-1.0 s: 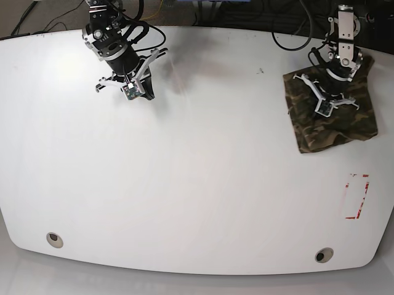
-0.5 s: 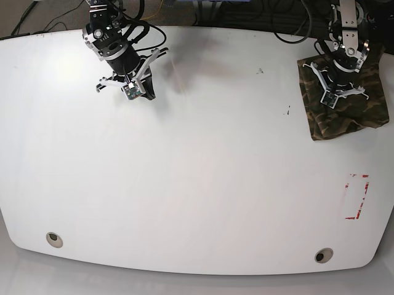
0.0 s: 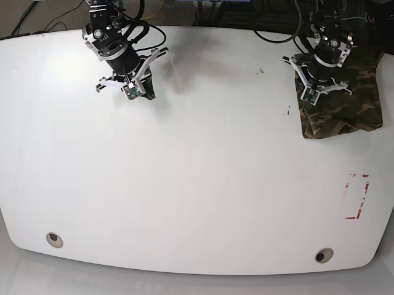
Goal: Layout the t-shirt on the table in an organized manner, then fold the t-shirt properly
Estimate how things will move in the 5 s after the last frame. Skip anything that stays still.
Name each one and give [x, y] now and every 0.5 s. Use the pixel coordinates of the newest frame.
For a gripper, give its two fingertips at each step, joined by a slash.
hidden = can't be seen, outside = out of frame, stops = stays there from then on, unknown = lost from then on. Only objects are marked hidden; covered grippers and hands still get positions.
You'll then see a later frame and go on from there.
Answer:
camouflage t-shirt: [340, 92] [338, 90] [337, 89] [349, 92] [361, 96] [361, 96] [361, 96] [365, 97] [381, 95] stops
robot's left gripper: [305, 100]/[304, 100] [299, 81]/[297, 80] [299, 78]/[298, 78] [327, 80]/[325, 79] [354, 79]/[353, 79] [326, 85]/[325, 84] [323, 101]/[322, 101] [334, 101]/[333, 100] [361, 107]/[360, 107] [356, 109]/[354, 109] [320, 126]/[318, 126]
robot's right gripper: [151, 100]/[151, 100] [154, 98]/[153, 98] [154, 98]/[153, 98] [154, 97]/[154, 97] [157, 93]/[157, 93] [158, 93]/[157, 93] [157, 93]/[157, 94] [157, 95]/[157, 95] [157, 96]/[157, 96] [157, 96]/[157, 96] [144, 112]/[144, 112]

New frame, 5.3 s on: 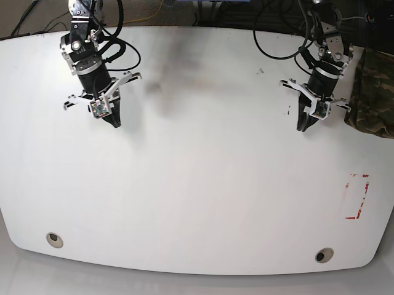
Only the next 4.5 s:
robot's left gripper: [302, 130]/[301, 130] [291, 111]/[290, 111] [289, 72]/[288, 72] [287, 43]/[285, 43] [285, 19]/[283, 18] outside outside outside outside [264, 4]/[263, 4]
robot's right gripper: [118, 127]/[118, 127] [104, 122]/[104, 122] [108, 80]/[108, 80] [114, 32]/[114, 32] [117, 6]/[116, 6] outside outside outside outside outside

